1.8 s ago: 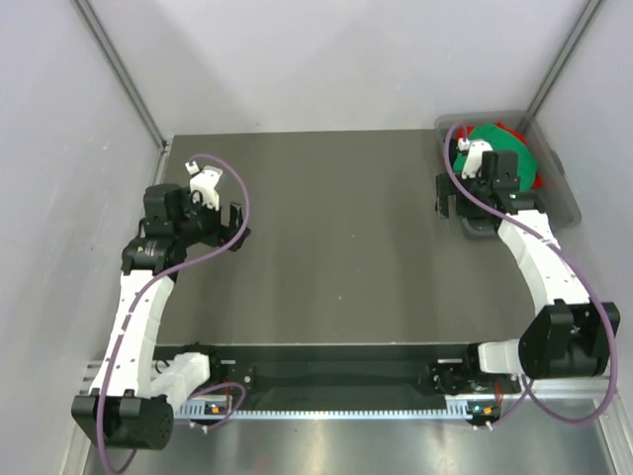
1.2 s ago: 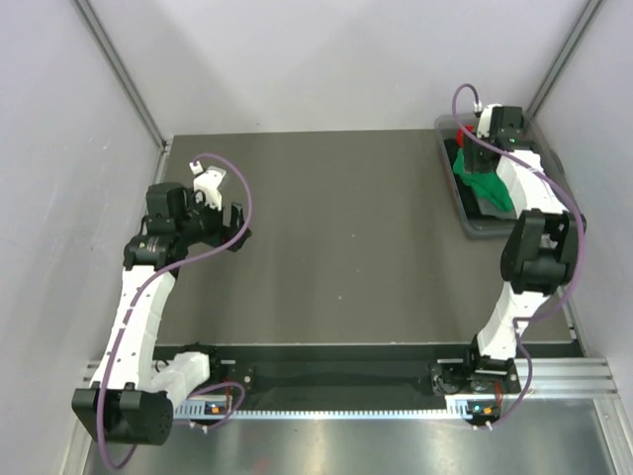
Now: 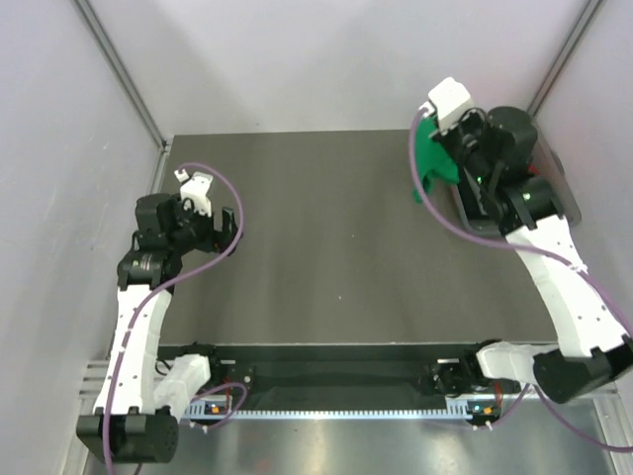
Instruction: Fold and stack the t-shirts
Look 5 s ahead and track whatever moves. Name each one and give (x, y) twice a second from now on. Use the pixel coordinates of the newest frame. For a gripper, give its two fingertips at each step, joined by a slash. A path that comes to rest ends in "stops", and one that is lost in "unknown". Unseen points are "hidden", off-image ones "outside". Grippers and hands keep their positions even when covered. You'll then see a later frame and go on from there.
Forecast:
green t-shirt: (438, 157) (415, 186) (391, 214) (381, 228) (382, 229) (376, 234) (359, 247) (342, 261) stops
robot's left gripper: (212, 223)/(242, 232) (213, 228)/(238, 236) (278, 250)/(294, 265) (301, 271)/(310, 284) (319, 258)/(325, 265) (317, 267)/(317, 267) (269, 227)/(269, 227) (257, 244)/(257, 244) (261, 249)/(261, 249) (257, 252)/(257, 252) (255, 253)/(255, 253)
robot's right gripper: (450, 120)/(450, 120) (404, 115)/(404, 115) (420, 168)/(420, 168) (431, 176)/(431, 176) (433, 183)/(433, 183) (439, 181)/(439, 181) (449, 169)/(449, 169) (439, 216)/(448, 212) (389, 247)/(399, 231) (372, 288)/(377, 267) (372, 277)/(374, 269)

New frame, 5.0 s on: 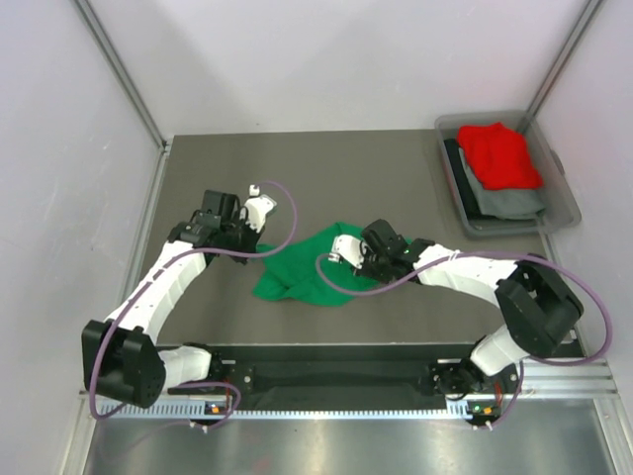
green t-shirt: (338, 263) (329, 250) (331, 226) (333, 247) (334, 259) (334, 259) (334, 259) (334, 259) (334, 260) (336, 263) (337, 265)
robot's left gripper: (255, 253)/(255, 253) (240, 230)/(240, 230) (203, 207)/(203, 207) (242, 234)/(242, 234) (251, 250)/(251, 250) (249, 252)/(249, 252) (247, 251)/(247, 251) (246, 251)/(246, 251) (245, 250)/(245, 250) (243, 248)/(243, 248) (241, 245)/(241, 245)
robot's right gripper: (373, 273)/(374, 268) (401, 217)/(401, 217) (444, 165)/(444, 165) (433, 208)/(440, 202) (383, 234)/(394, 218) (360, 238)/(370, 221) (354, 251)/(362, 237) (356, 249)/(357, 248) (346, 270)/(346, 270) (354, 309)/(353, 298) (391, 283)/(392, 272)

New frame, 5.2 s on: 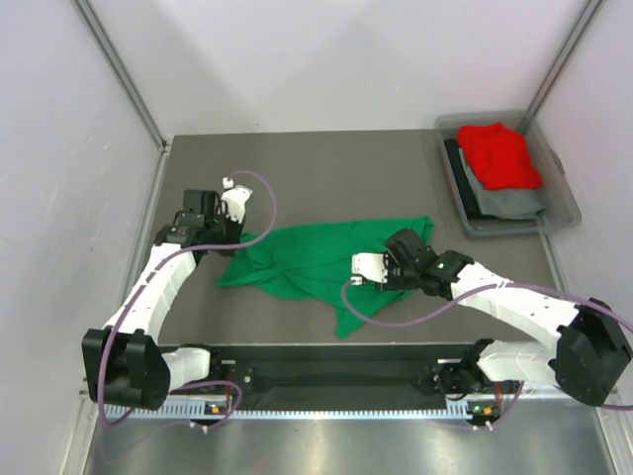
green t-shirt: (337, 265) (337, 265) (337, 265) (337, 265) (339, 263) (346, 258) (347, 256) (347, 255) (348, 253) (351, 258) (354, 271)
robot's left gripper: (239, 245)/(239, 245) (238, 245)/(238, 245) (237, 244)/(237, 244) (237, 244)/(237, 244) (233, 234)/(240, 237) (248, 241)/(257, 246) (266, 262)/(273, 269) (274, 253)/(279, 257) (270, 241)/(270, 241) (246, 244)/(246, 244) (254, 226)/(258, 230)
robot's right gripper: (399, 276)/(400, 264) (402, 278)/(401, 266) (403, 277)/(403, 266) (404, 268)/(404, 268) (402, 224)/(402, 224) (429, 172)/(429, 172) (424, 172)/(424, 172) (423, 178)/(423, 178) (429, 174)/(429, 174) (457, 195)/(457, 194) (452, 183)/(452, 183)

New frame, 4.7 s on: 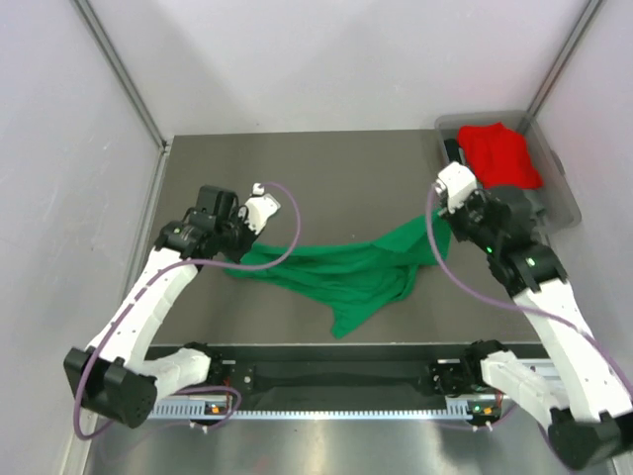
green t-shirt: (354, 271) (354, 271) (353, 271) (349, 271) (347, 257) (345, 248) stops
robot's left gripper: (248, 247)/(250, 249) (252, 239)/(257, 243) (264, 245)/(269, 249) (279, 249)/(279, 249) (264, 206)/(264, 206) (241, 205)/(241, 205) (259, 185)/(260, 187) (232, 200)/(245, 205) (255, 223)/(262, 226) (260, 226)/(260, 226) (248, 200)/(248, 200)
robot's right gripper: (449, 208)/(449, 208) (463, 174)/(464, 174) (457, 218)/(457, 218) (453, 233)/(453, 233) (459, 207)/(459, 207) (469, 193)/(469, 193) (445, 190)/(445, 190) (442, 188)/(442, 188) (441, 197)/(441, 197) (440, 198)/(441, 198) (445, 194)/(445, 194)

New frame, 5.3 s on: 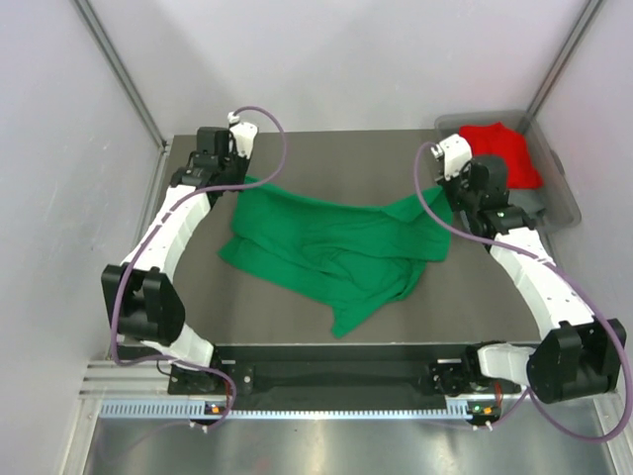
green t-shirt: (339, 247) (343, 234) (362, 202) (367, 224) (364, 283) (346, 282) (343, 251) (343, 232) (343, 242) (343, 249) (343, 251)
robot's left gripper: (239, 178)/(239, 178) (220, 168)/(220, 168) (178, 156)/(178, 156) (103, 176)/(103, 176) (155, 175)/(155, 175) (224, 211)/(224, 211) (232, 182)/(232, 182) (232, 167)/(232, 167) (230, 173)/(230, 173) (232, 199)/(232, 199) (233, 208)/(233, 208)
robot's right gripper: (452, 186)/(452, 186) (480, 160)/(480, 160) (552, 116)/(552, 115) outside (599, 148)/(599, 148) (461, 162)/(461, 162) (438, 145)/(438, 145) (435, 127)/(435, 127) (443, 161)/(443, 161) (443, 182)/(443, 182) (439, 199)/(439, 199)

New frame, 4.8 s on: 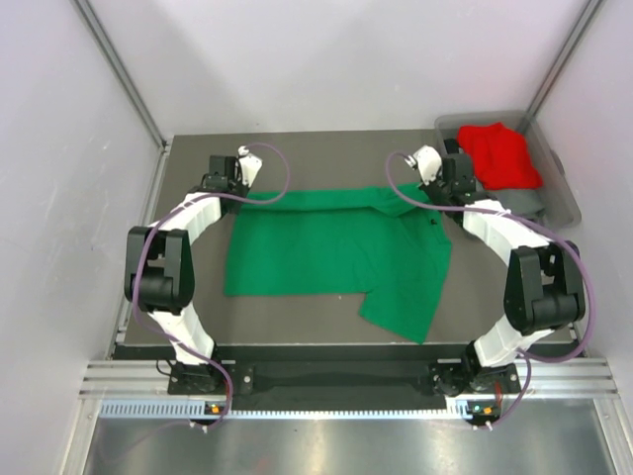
robot's left gripper: (232, 204)/(232, 204) (232, 216)/(233, 216) (223, 200)/(233, 205) (243, 217)/(246, 218) (245, 219)/(248, 220) (248, 220)/(251, 221) (248, 222)/(251, 223) (248, 223)/(251, 224) (248, 223)/(251, 225) (245, 220)/(248, 222) (243, 220)/(246, 222)
robot's right gripper: (440, 195)/(441, 195) (436, 201)/(436, 201) (433, 210)/(433, 209) (431, 207)/(431, 207) (423, 203)/(432, 197) (394, 233)/(397, 229) (390, 229)/(396, 222) (393, 224)/(395, 222) (393, 218)/(394, 218) (383, 231)/(383, 230) (385, 219)/(389, 214)

